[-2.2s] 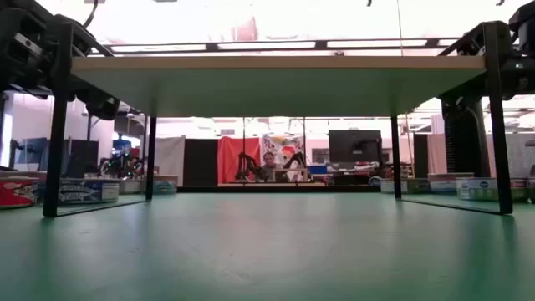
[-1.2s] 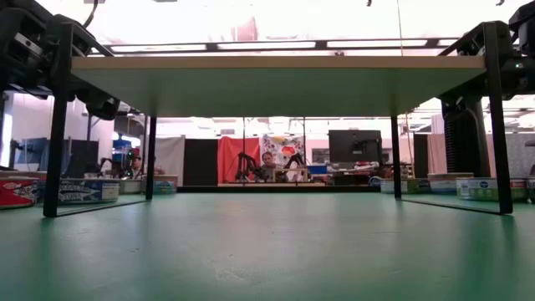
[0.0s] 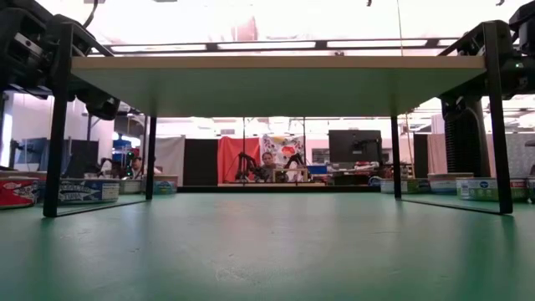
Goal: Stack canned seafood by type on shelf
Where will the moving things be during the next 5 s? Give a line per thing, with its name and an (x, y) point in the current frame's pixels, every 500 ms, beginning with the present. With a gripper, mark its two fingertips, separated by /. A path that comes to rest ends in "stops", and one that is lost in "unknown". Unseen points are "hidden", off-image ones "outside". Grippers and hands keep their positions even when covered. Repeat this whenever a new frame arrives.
wooden shelf with black metal legs: (278, 110) (278, 110) (278, 110) (275, 104) (273, 96) (278, 106) (280, 107) (282, 109) (282, 112) (280, 118) (279, 122)
left gripper: (134, 85)/(137, 90) (134, 85)/(137, 90) (134, 85)/(137, 90) (135, 76)/(139, 81) (137, 64)/(140, 70) (136, 79)/(140, 85) (129, 49)/(135, 57) (121, 18)/(130, 29) (117, 0)/(127, 12) outside outside
right gripper: (420, 87)/(416, 92) (421, 86)/(418, 91) (405, 71)/(402, 74) outside outside outside outside outside (310, 74)/(305, 70) (301, 80)/(296, 76) (293, 80)/(289, 76)

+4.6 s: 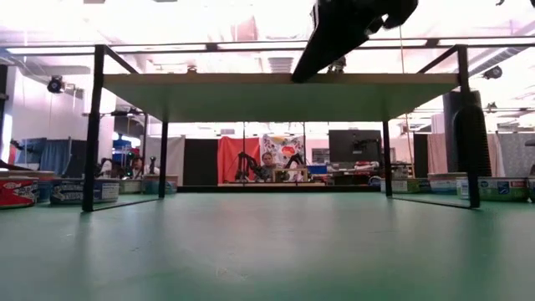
green Bumble Bee tuna can: (492, 189) (492, 189) (492, 189) (492, 189) (492, 189) (492, 189) (492, 189) (492, 189) (492, 189) (500, 189) (508, 190)
left gripper: outside outside outside outside (117, 15)/(127, 7) (124, 34)/(132, 25) (132, 53)/(139, 43) (165, 43)/(171, 38) outside outside outside
right gripper: (299, 81)/(294, 78) (292, 79)/(288, 76) outside outside (520, 125)/(514, 122) (513, 133)/(508, 130) (499, 131)/(495, 129) (456, 105)/(450, 100) (465, 145)/(458, 140) (492, 162)/(482, 159) (520, 179)/(507, 177)

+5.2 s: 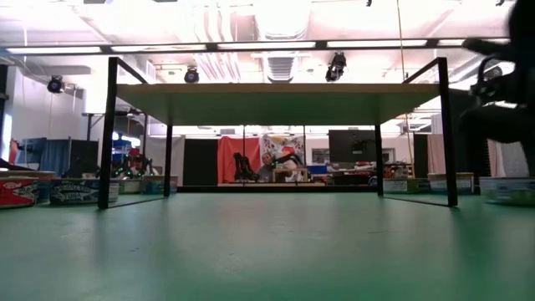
green Bumble Bee tuna can: (518, 191) (513, 199) (470, 207) (441, 207) (407, 209) (353, 216) (313, 220) (308, 223) (340, 227) (348, 227) (350, 225)
left gripper: outside outside outside outside (228, 153)/(233, 146) (222, 181)/(232, 173) (196, 215)/(211, 203) (213, 222)/(223, 203) (230, 246)/(241, 227) (237, 246)/(249, 227) (246, 244)/(256, 226)
right gripper: (533, 179)/(530, 176) outside (480, 77)/(473, 72) (495, 122)/(486, 114) (499, 164)/(489, 153) (456, 188)/(444, 179) (444, 233)/(407, 205) (378, 270)/(369, 187) (372, 273)/(378, 192) (376, 274)/(384, 192) (369, 270)/(379, 192)

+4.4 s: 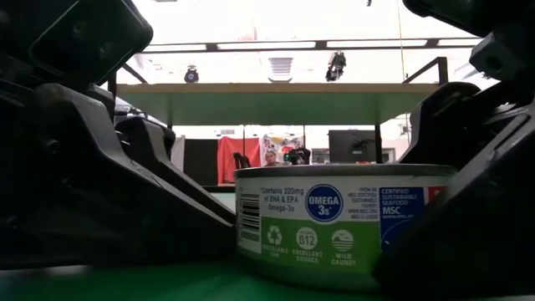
green Bumble Bee tuna can: (348, 227) (350, 225) (352, 223) (354, 222) hidden hidden (277, 39) (270, 51) (266, 71) (270, 79) (268, 78)
left gripper: (236, 246)/(247, 227) (244, 245)/(255, 226) (252, 243)/(262, 225) (257, 242)/(267, 224) outside outside (241, 3)/(252, 2) (251, 20)/(255, 13) (267, 38)/(270, 34) (269, 59)/(274, 56) outside
right gripper: (378, 274)/(385, 192) (371, 271)/(380, 192) (364, 268)/(376, 192) (359, 266)/(373, 192) outside outside (271, 41)/(296, 43) (265, 51)/(290, 59) (259, 74)/(289, 79) (261, 83)/(295, 85) (258, 80)/(285, 81)

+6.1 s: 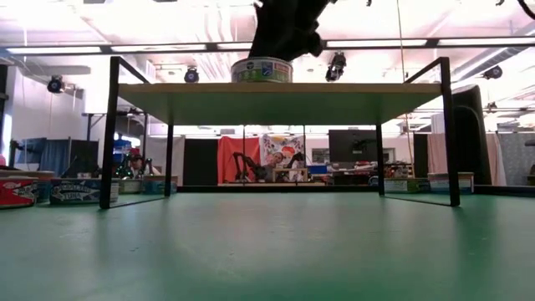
green Bumble Bee tuna can: (262, 74) (296, 77) (331, 81) (359, 84) hidden hidden hidden hidden hidden hidden hidden
right gripper: (249, 69)/(256, 71) (281, 74)/(287, 76) (312, 79)/(319, 81) (338, 84)/(345, 85) (342, 87)/(349, 88) (346, 91)/(353, 91) (349, 92)/(355, 92) (356, 90)/(361, 90) (382, 79)/(395, 79) (412, 75)/(425, 77) (507, 58)/(513, 54)

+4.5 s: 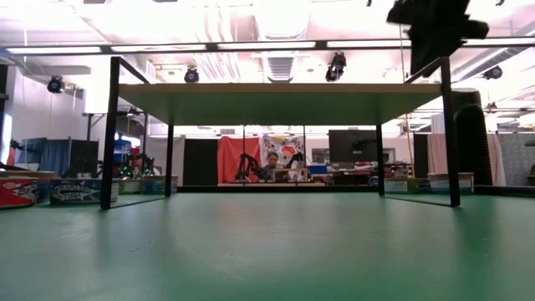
green Bumble Bee tuna can: hidden hidden hidden hidden hidden (533, 197) (531, 200) (513, 205) (500, 210) (500, 210) (466, 214)
left gripper: outside outside outside outside outside outside outside outside outside (211, 45)/(217, 39) (228, 99)/(244, 98)
right gripper: (412, 75)/(425, 77) (507, 58)/(513, 54) (519, 28)/(527, 25) outside outside outside outside (467, 154)/(458, 150) (421, 55)/(411, 46) outside (520, 261)/(443, 186)

